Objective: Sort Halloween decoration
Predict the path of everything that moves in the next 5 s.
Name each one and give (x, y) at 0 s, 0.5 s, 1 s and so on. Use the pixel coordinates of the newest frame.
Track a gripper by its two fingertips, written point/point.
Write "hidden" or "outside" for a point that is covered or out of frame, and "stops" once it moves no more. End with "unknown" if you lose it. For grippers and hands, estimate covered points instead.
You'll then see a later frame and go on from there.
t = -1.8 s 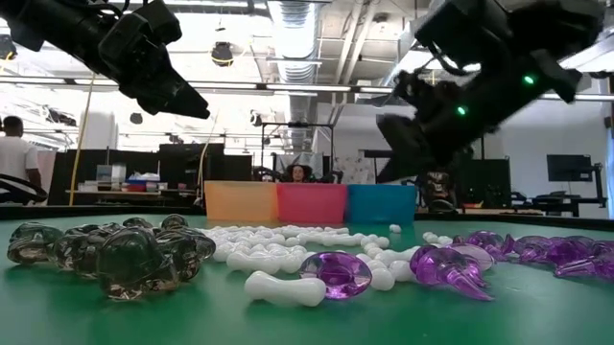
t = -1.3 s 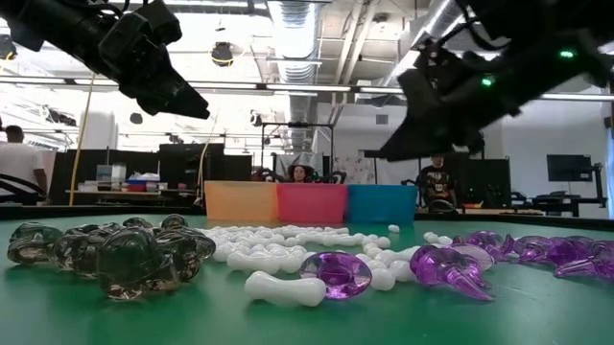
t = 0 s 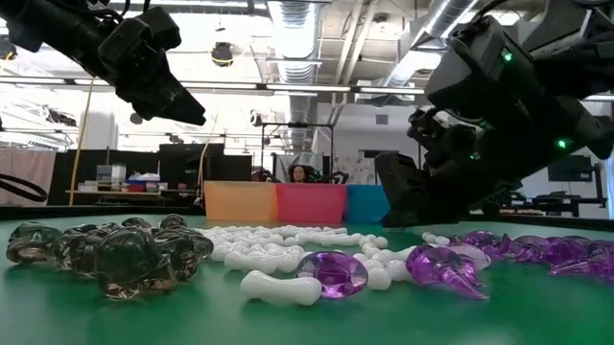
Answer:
robot's right gripper: (391, 243)/(393, 243) (377, 166)/(378, 166) (364, 140)/(371, 141) (367, 214)/(388, 216) (392, 254)/(396, 255) (381, 216)/(382, 216) (357, 139)/(358, 139) (440, 180)/(439, 187) (556, 174)/(534, 186) (546, 206)/(521, 209) (568, 249)/(538, 245)

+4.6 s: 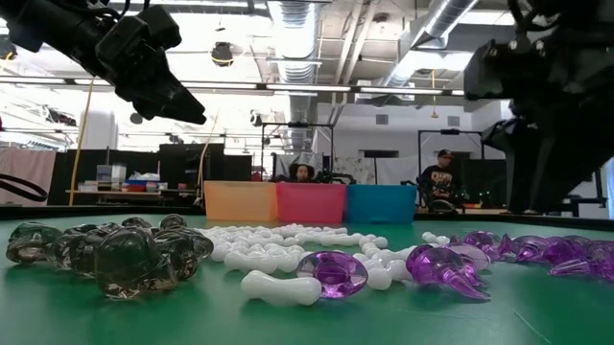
small white bone: hidden (562, 234) hidden hidden (513, 235) (513, 235) (514, 235) (518, 236) hidden hidden hidden
robot's right gripper: (542, 212)/(518, 214) (564, 252)/(535, 248) (483, 232)/(470, 229) (482, 234)/(472, 230) (507, 192)/(514, 195) (510, 215)/(527, 217) (516, 241)/(534, 241) (525, 243)/(527, 243) (513, 235)/(513, 235) (419, 190)/(419, 191) (385, 156)/(387, 157)

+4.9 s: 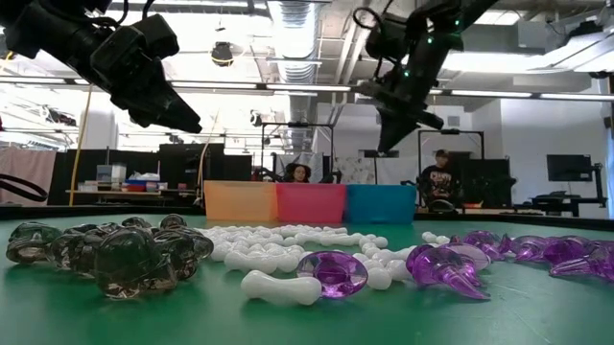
small white bone: (430, 238) (430, 238) (430, 238) (430, 238) (430, 238) (430, 238) (430, 238) (430, 238) (430, 237) (438, 237) (442, 232)
robot's right gripper: (381, 152)/(382, 153) (375, 182)/(383, 183) (367, 114)/(374, 120) (418, 106)/(425, 117) (455, 164)/(466, 172) (432, 212)/(449, 216) (423, 220)/(445, 225) (412, 218)/(435, 223) (422, 239)/(446, 242) (446, 244)/(458, 245) (449, 243)/(450, 243)

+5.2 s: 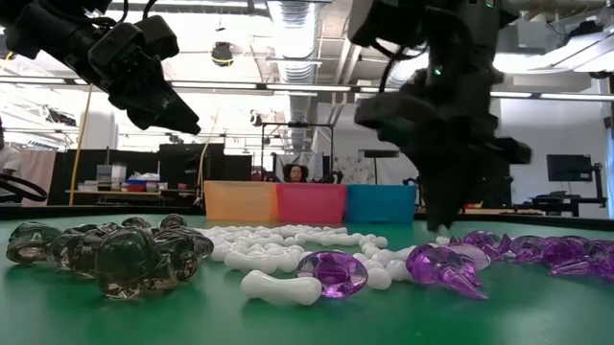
small white bone: (442, 229) (400, 182) (375, 153) hidden hidden hidden hidden hidden hidden hidden hidden
small white bone: (335, 231) (335, 231) (335, 231) (335, 231) (335, 231) (335, 231) (335, 231) (335, 231) (335, 231) (339, 213) (346, 184)
robot's right gripper: (436, 226)/(437, 226) (392, 174)/(392, 174) (383, 161)/(385, 161) (374, 164)/(383, 164) (346, 134)/(346, 138) (320, 154)/(319, 158) (327, 196)/(326, 198) (334, 232)/(332, 232) (329, 232)/(328, 231) (333, 232)/(333, 232) (339, 217)/(339, 217)

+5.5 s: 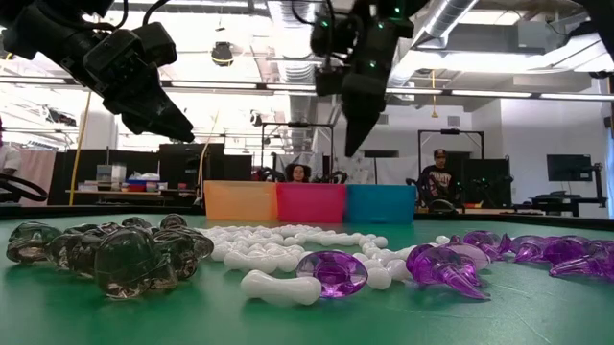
small white bone: (310, 230) (310, 230) (310, 230) (310, 230) (310, 230) (310, 230) (310, 230) (311, 230) (312, 230) (316, 229) (333, 224)
robot's right gripper: (350, 154)/(350, 154) (374, 174)/(377, 173) (339, 151)/(343, 152) (320, 194)/(329, 194) (305, 194)/(315, 196) (290, 198)/(302, 202) (293, 214)/(313, 218) (297, 228)/(317, 231) (310, 235)/(319, 235) (315, 232)/(316, 232) (338, 186)/(339, 186)

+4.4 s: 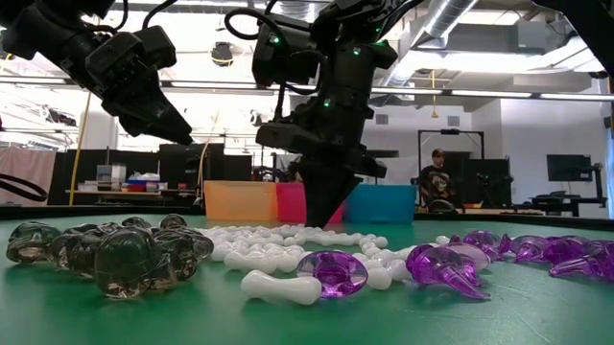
small white bone: (313, 230) (330, 224) (343, 224) (343, 224) (344, 225) (347, 225) (350, 204) (353, 168) hidden hidden hidden
robot's left gripper: (187, 142)/(187, 134) (187, 142)/(186, 135) (186, 143)/(186, 136) (185, 145)/(185, 139) (182, 149)/(181, 143) (179, 152)/(178, 146) (179, 152)/(179, 146) (178, 153)/(178, 147) (178, 153)/(178, 147) (179, 151)/(180, 147) (169, 161)/(170, 158)
robot's right gripper: (314, 235)/(315, 235) (331, 196)/(332, 196) (347, 157)/(349, 157) (345, 206)/(338, 204) (349, 225)/(340, 222) (358, 246)/(353, 243) (356, 243)/(355, 242) (352, 181)/(352, 181) (368, 149)/(368, 149) (374, 170)/(376, 169) (304, 126)/(304, 127)

